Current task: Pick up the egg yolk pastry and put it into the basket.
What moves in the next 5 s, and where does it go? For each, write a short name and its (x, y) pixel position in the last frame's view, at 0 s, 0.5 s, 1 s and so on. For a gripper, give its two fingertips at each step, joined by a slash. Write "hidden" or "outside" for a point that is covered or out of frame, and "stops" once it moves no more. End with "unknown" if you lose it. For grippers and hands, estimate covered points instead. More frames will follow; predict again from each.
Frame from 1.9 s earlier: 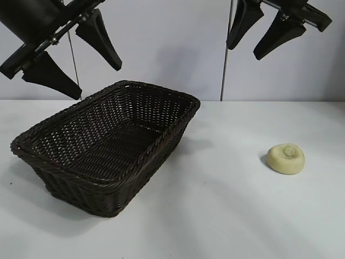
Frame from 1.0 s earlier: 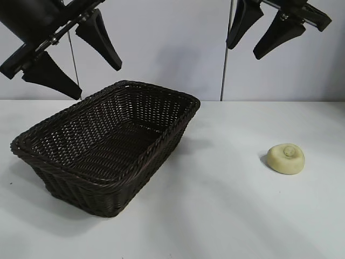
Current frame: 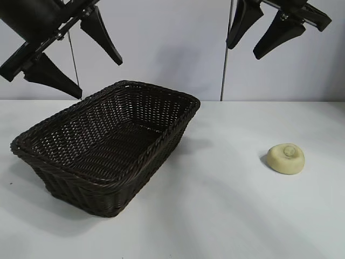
dark wicker basket: (106, 147) (106, 147) (106, 147) (106, 147) (106, 147) (106, 147) (106, 147) (108, 147) (122, 145) (135, 136) (139, 127)
left gripper: (80, 97)/(120, 64) (49, 115)/(98, 83) (8, 97)/(66, 64) (1, 155)/(46, 118) (23, 173)/(73, 126) (33, 181)/(77, 138) (45, 192)/(80, 157) (56, 190)/(69, 172) (63, 180)/(70, 166) (56, 156)/(63, 147) (59, 136)/(68, 131)

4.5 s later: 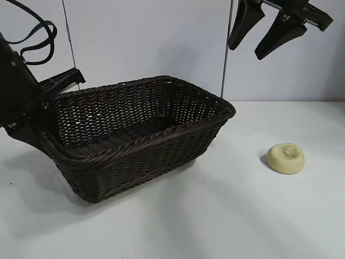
dark wicker basket: (135, 136) (139, 128) (144, 120) (155, 125) (159, 137) (163, 148) (164, 152) stops
left gripper: (56, 157)/(63, 148) (59, 137)/(67, 132) (62, 117)/(72, 115) (74, 119)/(85, 119) (81, 129)/(93, 129) (88, 139)/(100, 139) (76, 133)/(101, 127) (56, 97)/(92, 86) (55, 75)/(93, 57) (66, 90)/(104, 66) (67, 89)/(104, 64)

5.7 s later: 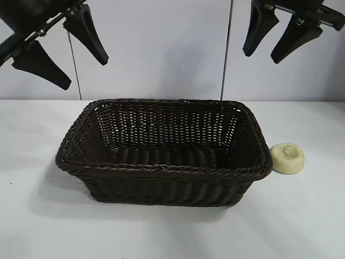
yellow egg yolk pastry: (286, 159) (286, 159) (286, 159) (286, 159) (286, 159) (285, 146) (285, 130) (280, 81) (249, 76) (192, 90) (187, 118)
right gripper: (247, 55)/(275, 62) (307, 63)/(337, 70) (301, 84)/(333, 92) (289, 122)/(324, 132) (277, 152)/(312, 163) (279, 143)/(303, 149) (281, 130)/(294, 131) (275, 81)/(288, 82) (244, 75)/(257, 77) (187, 88)/(202, 88) (176, 103)/(198, 105)

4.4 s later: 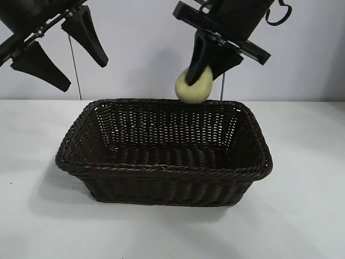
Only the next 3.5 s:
yellow egg yolk pastry: (194, 85) (188, 113) (183, 141) (180, 156) stops
right gripper: (189, 85)/(203, 85) (178, 100)/(199, 101) (168, 115)/(195, 118) (158, 105)/(190, 111) (197, 85)/(230, 92) (238, 66)/(272, 74) (254, 62)/(289, 69) (254, 62)/(289, 69)

